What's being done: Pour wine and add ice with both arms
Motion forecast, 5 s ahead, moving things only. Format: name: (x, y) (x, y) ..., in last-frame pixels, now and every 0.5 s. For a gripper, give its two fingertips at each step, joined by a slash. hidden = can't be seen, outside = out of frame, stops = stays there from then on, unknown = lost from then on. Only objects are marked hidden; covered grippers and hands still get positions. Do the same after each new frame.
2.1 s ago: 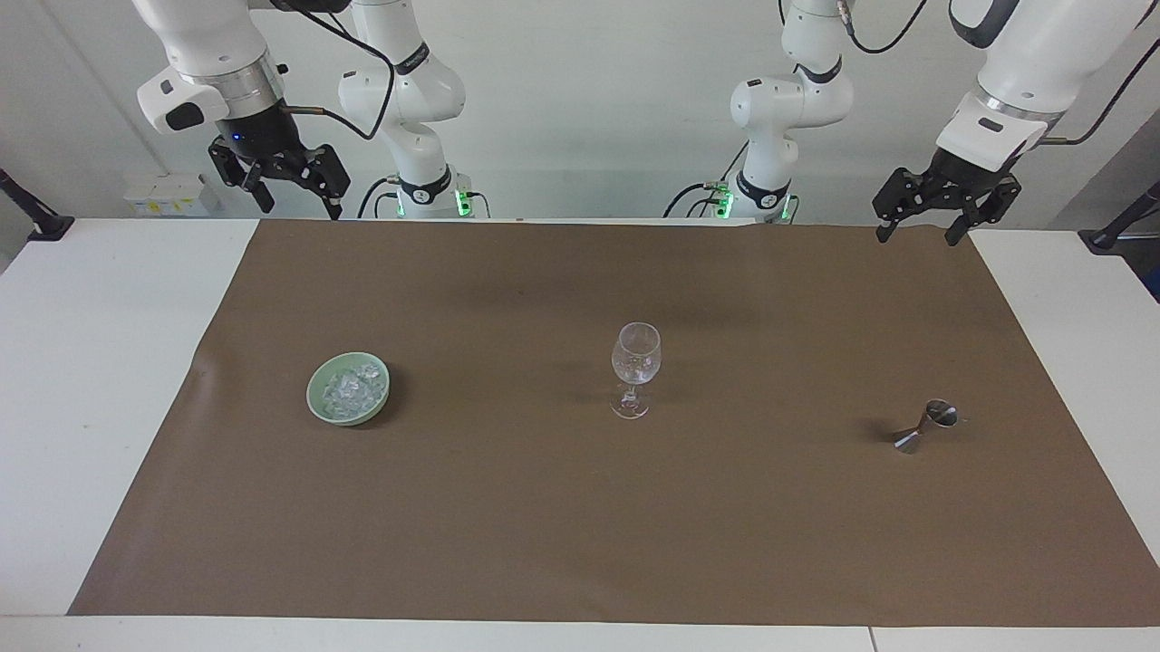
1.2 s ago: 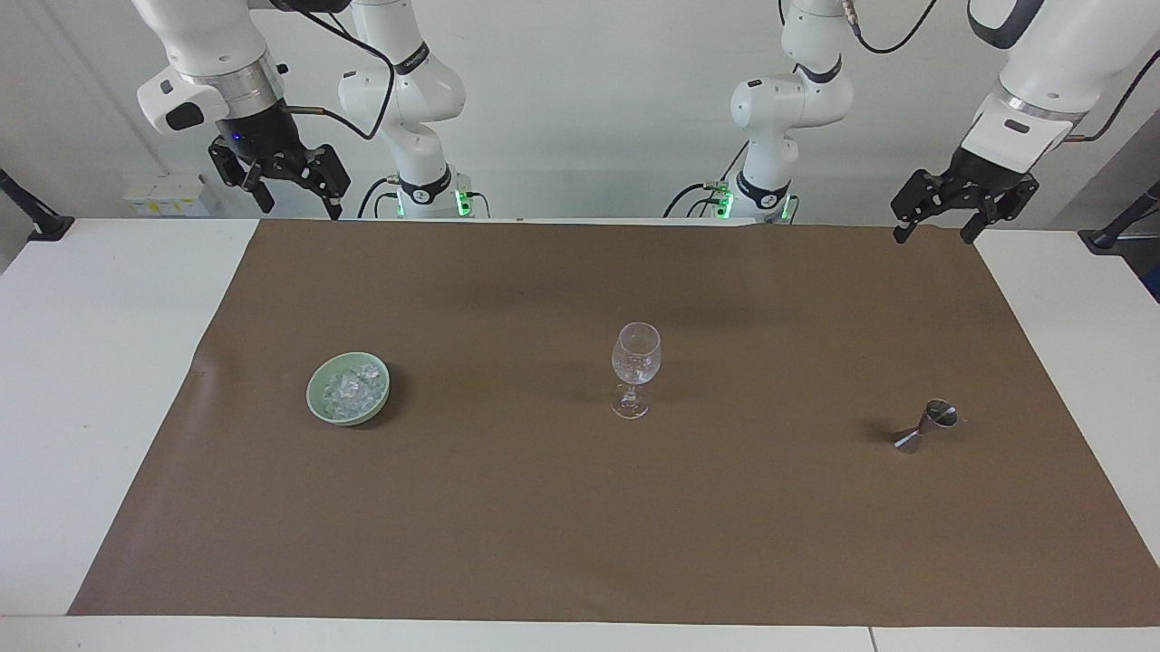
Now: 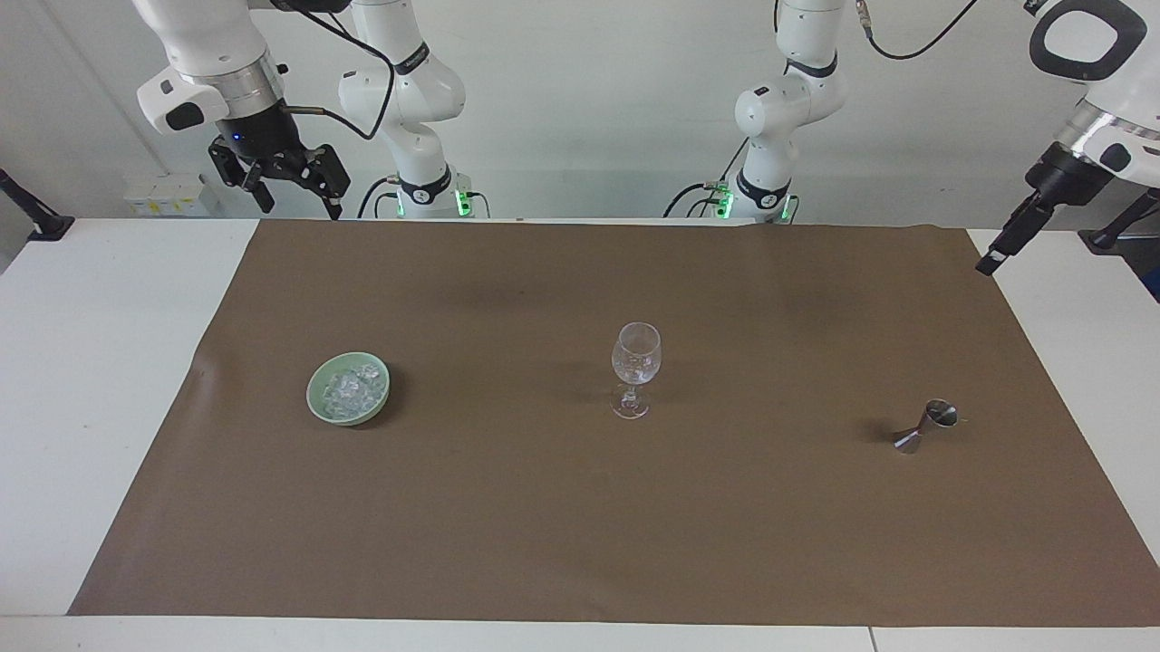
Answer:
robot's left gripper: (985, 270)/(996, 252) (1007, 279)/(992, 257) (1029, 304)/(989, 277) (1028, 330)/(976, 301) (1005, 351)/(951, 321) (995, 377)/(943, 347) (981, 387)/(931, 356) (962, 397)/(918, 371) (947, 410)/(905, 385) (948, 413)/(906, 389) (944, 418)/(903, 395)

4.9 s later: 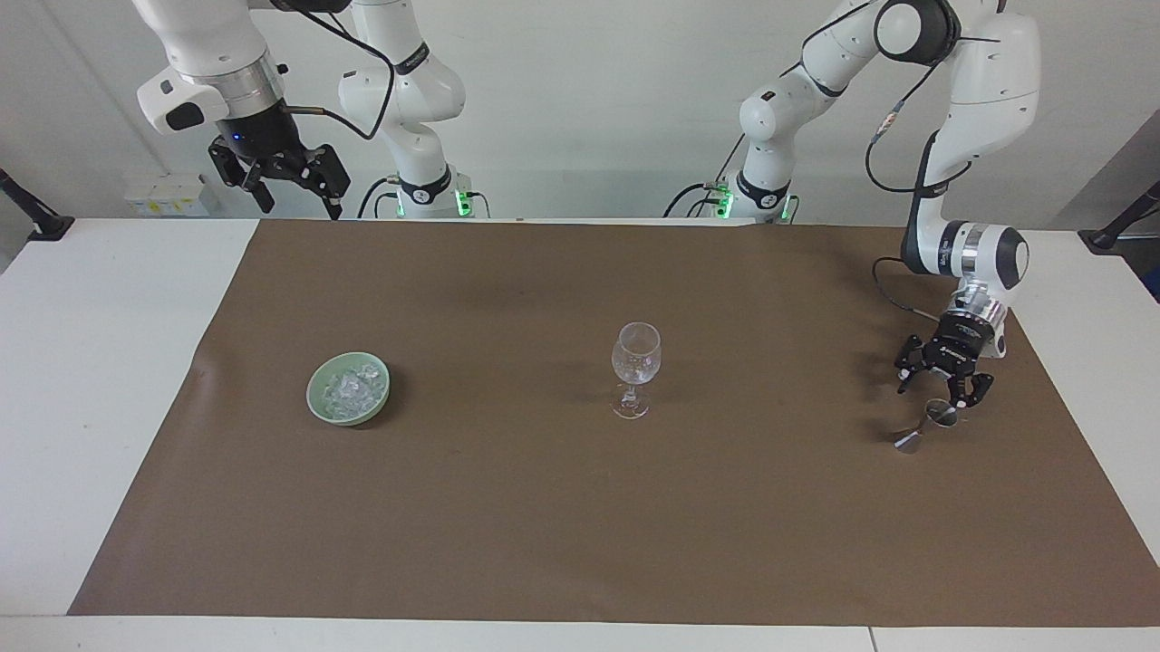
robot's left gripper: (946, 416)/(905, 393) (939, 420)/(899, 397) (940, 423)/(900, 401) (939, 427)/(898, 405) (942, 431)/(901, 411) (942, 433)/(902, 414) (939, 436)/(901, 417) (940, 437)/(902, 420) stops

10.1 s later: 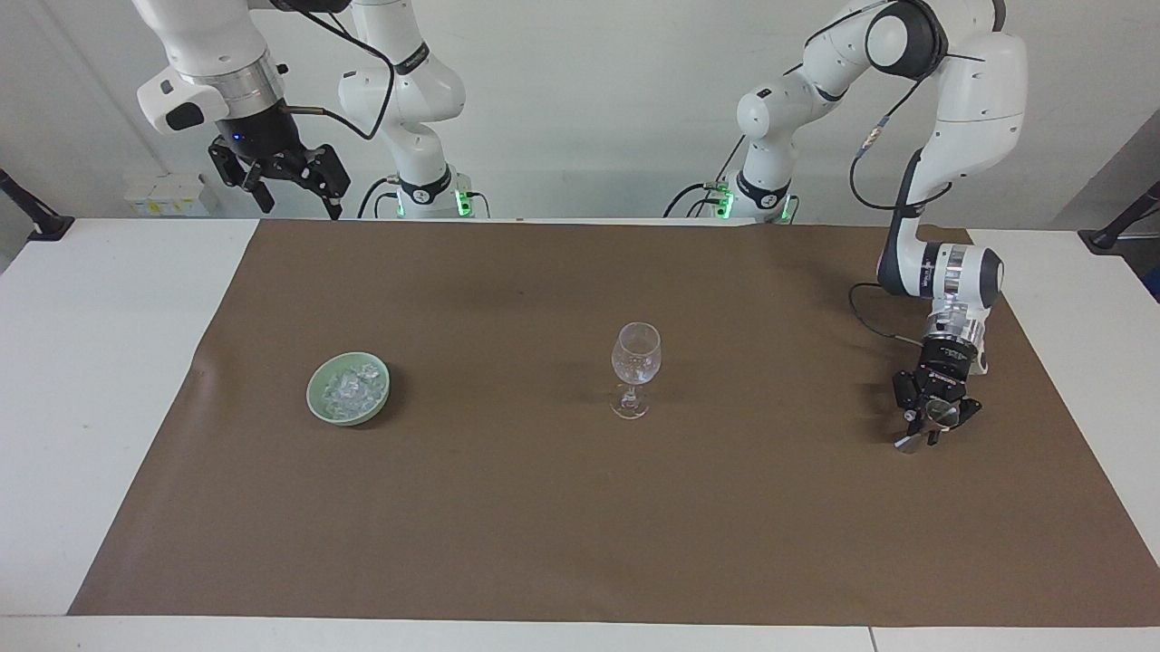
metal jigger: (924, 427) (924, 427) (926, 427) (926, 427) (926, 427) (926, 427) (927, 428) (929, 429) (919, 425) (882, 414) (826, 397)
robot's left gripper: (934, 443)/(915, 435) (933, 443)/(915, 435) (932, 443)/(915, 436) (931, 443)/(916, 436) (929, 443)/(917, 437) (929, 443)/(917, 437) (930, 443)/(917, 437) (932, 444)/(920, 439) (935, 444)/(921, 439) (890, 433)/(877, 427) (832, 412)/(818, 406)

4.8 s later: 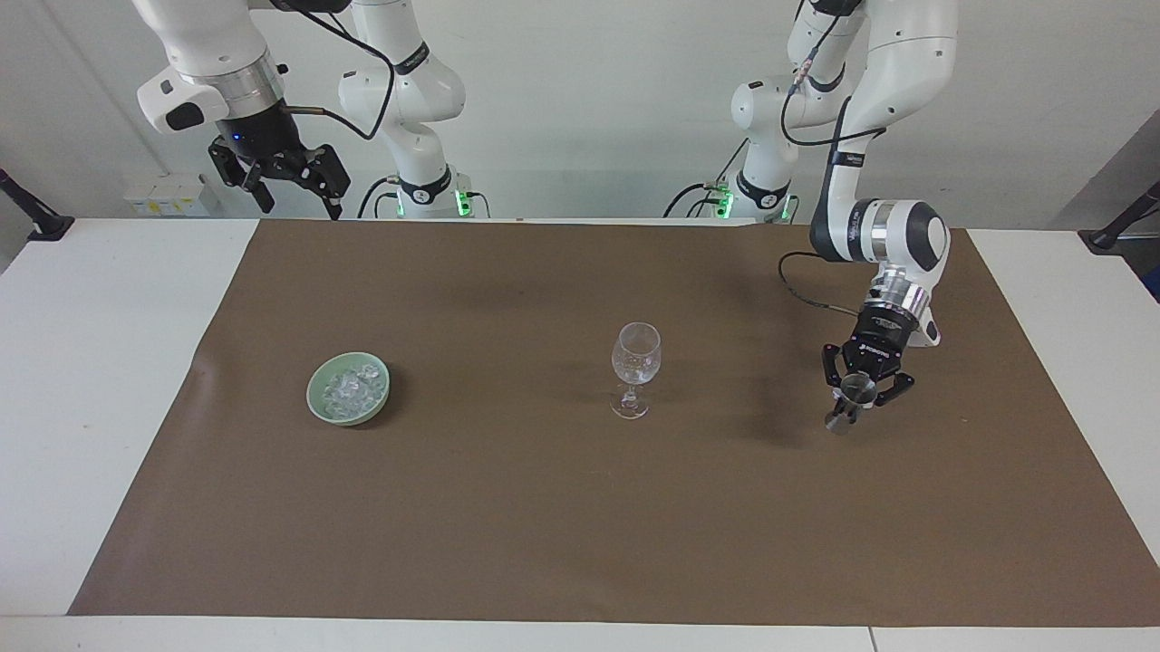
metal jigger: (850, 404) (801, 389) (766, 380) (743, 374) (718, 367) (702, 362) (692, 358) (685, 353) stops
robot's left gripper: (855, 422)/(841, 416) (804, 406)/(791, 400) (770, 399)/(758, 392) (747, 391)/(735, 385) (720, 384)/(709, 377) (705, 379)/(694, 372) (695, 376)/(685, 369) (687, 372)/(677, 366) stops

